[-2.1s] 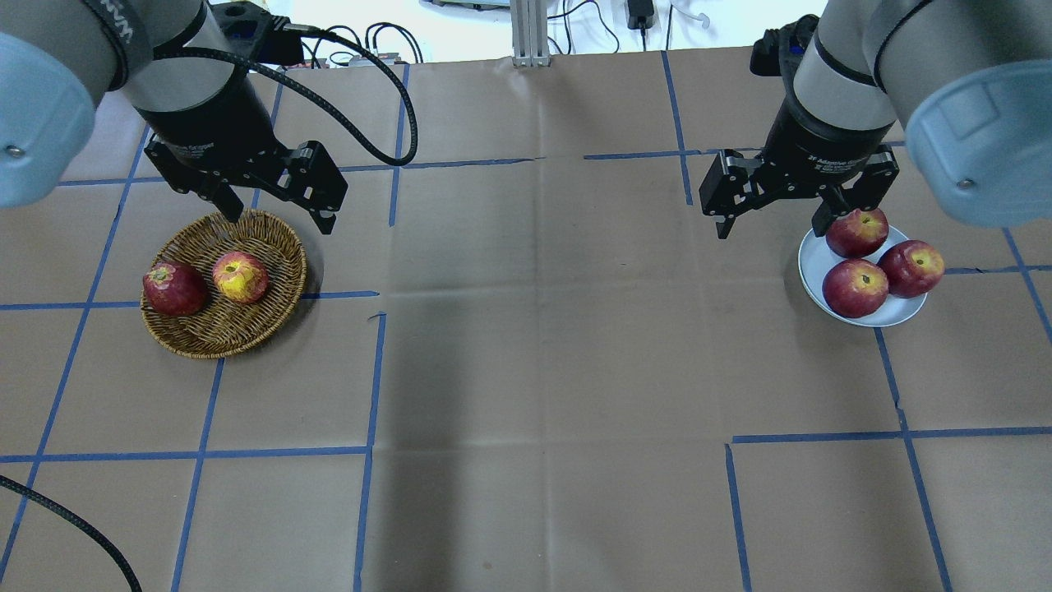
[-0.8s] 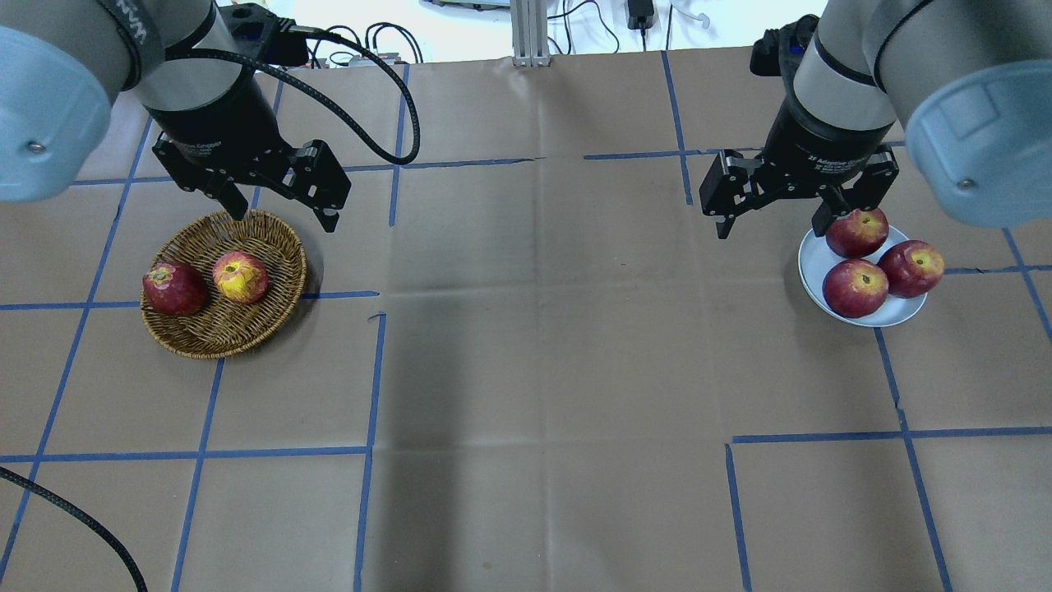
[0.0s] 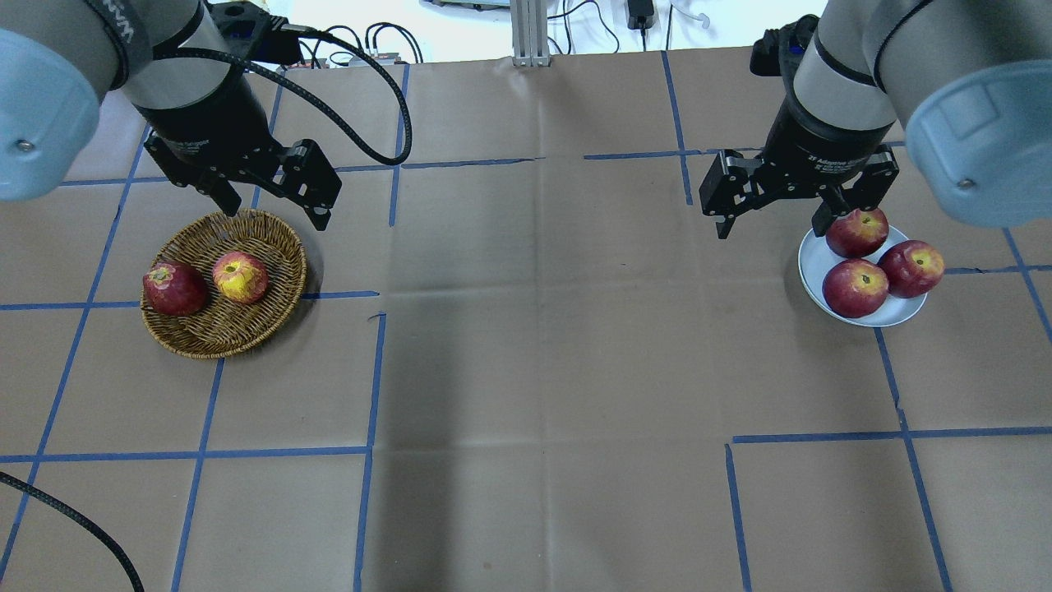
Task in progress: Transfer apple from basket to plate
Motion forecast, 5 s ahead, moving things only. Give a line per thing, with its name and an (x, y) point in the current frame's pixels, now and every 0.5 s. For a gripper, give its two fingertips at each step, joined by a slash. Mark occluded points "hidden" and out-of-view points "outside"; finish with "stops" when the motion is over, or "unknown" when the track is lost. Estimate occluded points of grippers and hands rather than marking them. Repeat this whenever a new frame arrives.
red-yellow apple: (240, 276) (240, 276) (240, 276) (240, 276) (240, 276) (240, 276) (240, 276) (254, 267) (278, 250) (306, 234) (418, 250)
robot's left gripper: (240, 211)/(322, 223) (205, 221)/(273, 243) (193, 245)/(245, 273) (210, 245)/(256, 271) (225, 232)/(263, 261) (212, 244)/(248, 272) (217, 255)/(253, 282) (233, 271)/(265, 293) (240, 264)/(262, 278) (299, 229)/(327, 242) (406, 246)/(438, 255)

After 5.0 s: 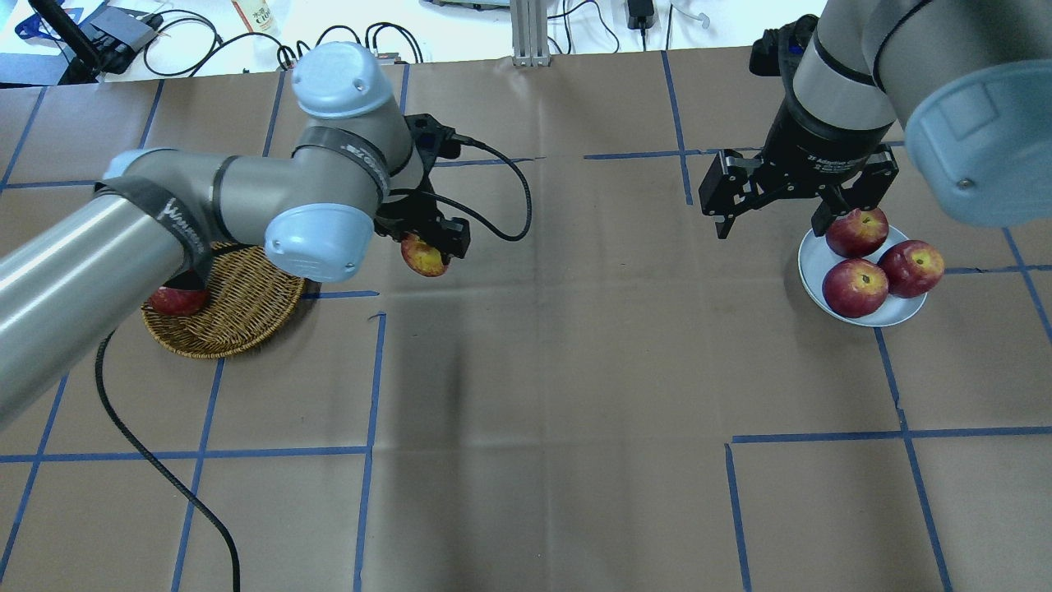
red-yellow apple: (426, 252) (495, 259) (536, 262) stops
robot's left gripper: (413, 248)/(445, 257) (496, 255)/(528, 264) (528, 257)/(558, 267) (526, 261)/(555, 271) (522, 261)/(553, 272) (518, 268)/(552, 280) (508, 258)/(559, 276) (464, 220)/(525, 237) (323, 225)/(402, 233) (254, 230)/(338, 232) (232, 233)/(314, 233)
robot's right gripper: (723, 230)/(810, 229) (723, 230)/(810, 229) (723, 230)/(811, 229) (723, 230)/(811, 229) (723, 230)/(811, 229) (723, 230)/(810, 229) (723, 230)/(810, 229) (723, 230)/(810, 229) (721, 228)/(808, 226) (715, 217)/(803, 216) (636, 194)/(718, 193)

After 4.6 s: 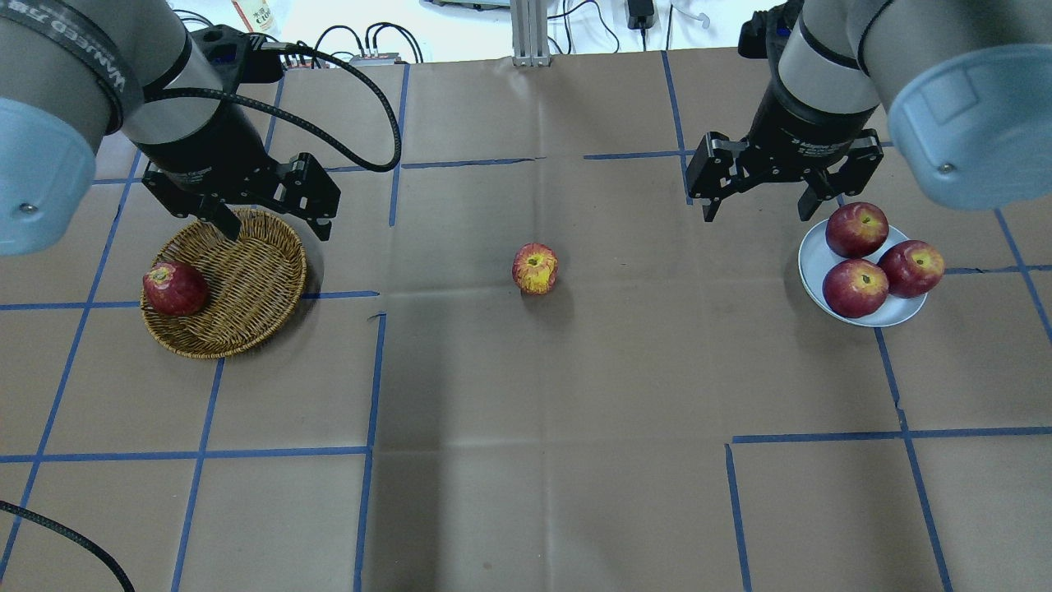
red-yellow apple: (536, 270) (536, 270) (536, 270) (536, 270) (536, 270) (536, 270) (536, 269) (536, 256) (634, 205) (767, 197) (898, 223)
robot's left gripper: (244, 231)/(326, 232) (229, 231)/(312, 229) (225, 226)/(308, 222) (233, 224)/(314, 227) (245, 227)/(324, 231) (251, 235)/(330, 238) (251, 235)/(330, 238) (251, 235)/(330, 239) (258, 236)/(335, 238) (269, 237)/(347, 242) (275, 237)/(352, 245)
robot's right gripper: (709, 213)/(796, 213) (605, 193)/(683, 192) (535, 211)/(601, 212) (512, 226)/(573, 227) (503, 254)/(560, 252) (509, 273)/(564, 269) (515, 271)/(559, 268) (521, 243)/(556, 241) (605, 195)/(644, 193) (788, 193)/(829, 189) (910, 224)/(949, 220)

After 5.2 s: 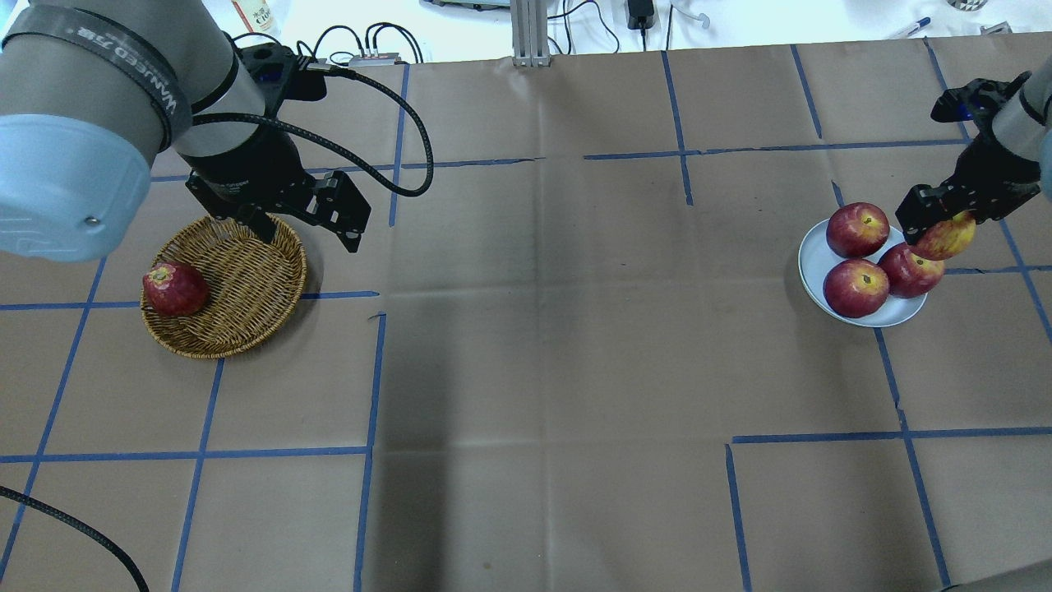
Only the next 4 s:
red-yellow apple: (944, 232) (920, 244) (901, 246) (893, 244) stops
robot's right gripper: (908, 236)/(947, 232) (880, 249)/(917, 245) (867, 248)/(904, 244) (864, 244)/(915, 238) (873, 217)/(936, 208) (840, 187)/(912, 174) (750, 212)/(833, 201) (734, 227)/(819, 216) (733, 228)/(818, 217)

